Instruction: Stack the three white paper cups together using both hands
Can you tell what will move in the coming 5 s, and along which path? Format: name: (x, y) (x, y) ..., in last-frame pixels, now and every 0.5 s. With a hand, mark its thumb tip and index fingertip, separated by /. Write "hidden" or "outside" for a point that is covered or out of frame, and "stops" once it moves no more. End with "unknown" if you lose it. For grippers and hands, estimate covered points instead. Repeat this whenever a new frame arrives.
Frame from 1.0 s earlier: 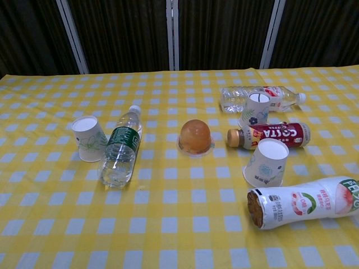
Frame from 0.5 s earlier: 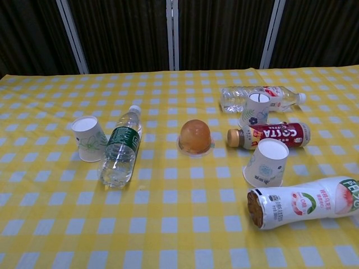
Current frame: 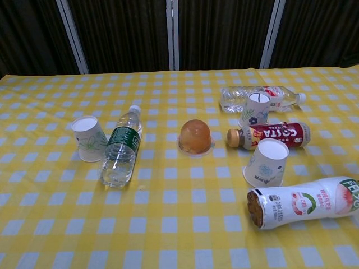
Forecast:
white paper cup with fern and dark flower print: (255, 111) (255, 111) (255, 111) (253, 108) (244, 93) (251, 103) (270, 124) (275, 136) (269, 158) stops
right robot hand: outside (273, 101)/(251, 74) (261, 112)/(243, 87) (255, 106)/(245, 93) (249, 90)/(236, 73) (260, 100)/(238, 83) (281, 125)/(256, 108) (292, 136)/(252, 109) (309, 152)/(247, 99) outside outside

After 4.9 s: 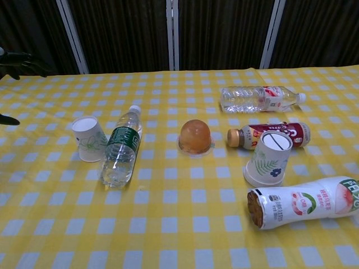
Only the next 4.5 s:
white paper cup with green flower print: (90, 139) (90, 139) (90, 138) (88, 133) (113, 107) (192, 100) (252, 111) (275, 126) (277, 144) (270, 154)
left robot hand: (19, 123)/(50, 71) (68, 141)/(94, 109) (76, 140)/(99, 111) (80, 137)/(97, 113) (104, 113)/(121, 89) (183, 107)/(207, 83) (247, 118)/(273, 96) (268, 130)/(309, 98) (262, 132)/(323, 82) (252, 124)/(312, 65)

